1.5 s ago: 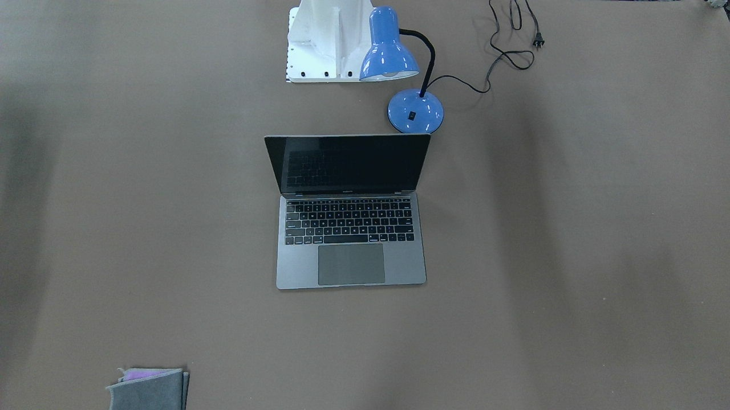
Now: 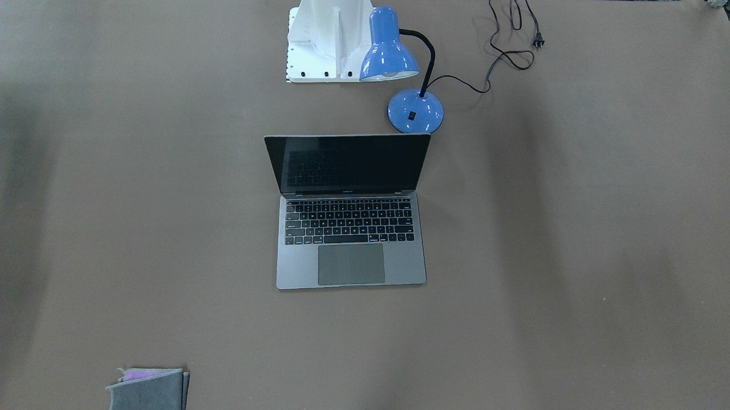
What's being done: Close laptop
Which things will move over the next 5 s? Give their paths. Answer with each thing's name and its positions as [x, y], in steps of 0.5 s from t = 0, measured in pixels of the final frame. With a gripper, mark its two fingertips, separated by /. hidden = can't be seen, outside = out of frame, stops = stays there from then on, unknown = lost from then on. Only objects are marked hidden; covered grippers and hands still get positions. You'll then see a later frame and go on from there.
robot's left gripper: outside outside outside outside [689, 206]/[647, 202] [570, 184]/[532, 183] [499, 146]/[465, 144] [461, 129]/[435, 128] [435, 116]/[422, 115] [415, 111]/[414, 111] [403, 115]/[403, 115]
robot's right gripper: outside outside outside outside [38, 235]/outside [141, 197]/[101, 207] [219, 141]/[184, 148] [247, 114]/[218, 120] [257, 99]/[245, 102] [264, 87]/[259, 88] [275, 99]/[275, 99]

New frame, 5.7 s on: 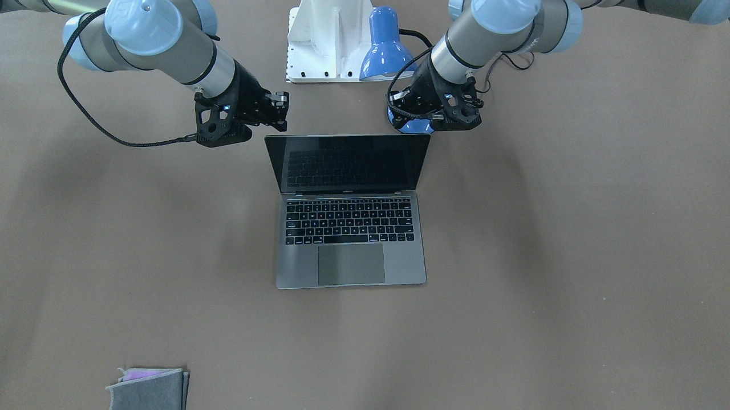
silver laptop: [349, 211] [349, 214] [349, 224] [350, 237] stops
robot's left gripper: [395, 126]/[395, 126] [390, 141]/[390, 141] [394, 158]/[394, 158] [387, 203]/[387, 203] [387, 240]/[387, 240] [388, 257]/[388, 257] [394, 268]/[394, 268] [397, 271]/[394, 272] [430, 269]/[397, 278] [513, 241]/[472, 250] [612, 197]/[568, 204]
robot's right gripper: [287, 128]/[287, 128] [288, 147]/[288, 147] [298, 168]/[298, 168] [304, 207]/[304, 207] [311, 248]/[311, 248] [318, 264]/[318, 264] [320, 266]/[320, 266] [317, 273]/[317, 273] [278, 292]/[264, 291] [150, 305]/[102, 305] outside

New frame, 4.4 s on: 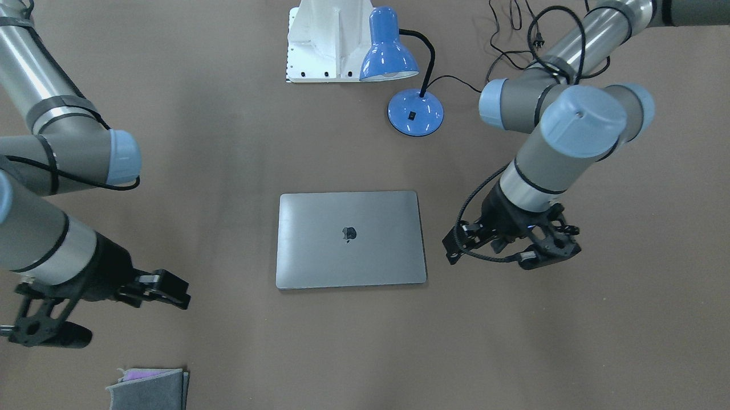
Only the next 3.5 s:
robot's left gripper: [489, 252]/[448, 261] [583, 207]/[541, 215] [686, 174]/[640, 181] outside/[719, 158] outside stops
robot's right gripper: [191, 304]/[152, 302] [2, 298]/outside outside outside outside outside outside outside

